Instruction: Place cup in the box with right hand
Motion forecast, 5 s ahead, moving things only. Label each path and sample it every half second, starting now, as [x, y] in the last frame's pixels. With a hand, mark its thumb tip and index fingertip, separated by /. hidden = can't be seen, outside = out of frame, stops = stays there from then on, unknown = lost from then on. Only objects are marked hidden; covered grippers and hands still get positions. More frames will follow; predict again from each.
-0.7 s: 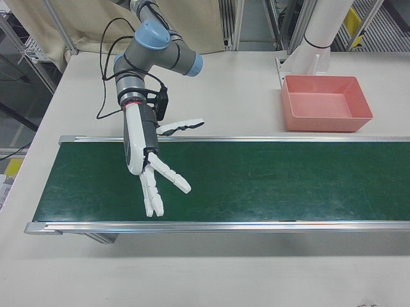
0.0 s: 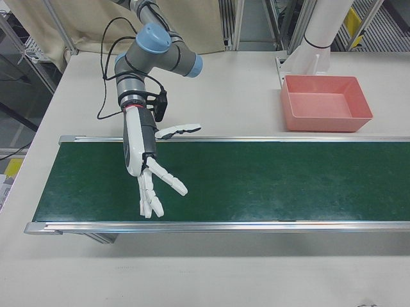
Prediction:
blue plastic cup: hidden hidden hidden hidden hidden hidden [395, 166] [357, 166] [315, 166] [273, 166] [229, 166]
robot hand: [200, 127]/[186, 193] [203, 127]/[190, 194] [205, 128]/[193, 195] [208, 129]/[197, 196] [210, 134]/[199, 196] [212, 139]/[201, 196] [214, 141]/[204, 196] [218, 139]/[210, 195] [222, 137]/[216, 194] [226, 135]/[222, 192] [229, 136]/[226, 191]

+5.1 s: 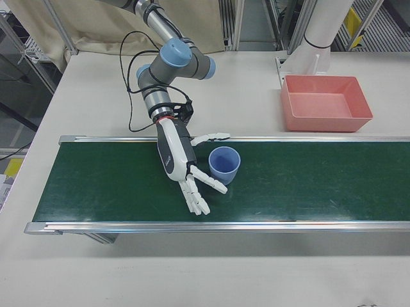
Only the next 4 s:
blue plastic cup: [224, 166] [225, 149] [231, 131] [274, 99] [317, 68] [335, 62] [330, 77] [326, 93] [324, 102]
robot hand: [229, 136]/[226, 191] [231, 127]/[238, 173] [236, 115]/[254, 153] [274, 85]/[299, 116] [312, 56]/[345, 78] [321, 51]/[356, 70] [305, 70]/[337, 88] [290, 88]/[317, 106] [281, 98]/[307, 116]

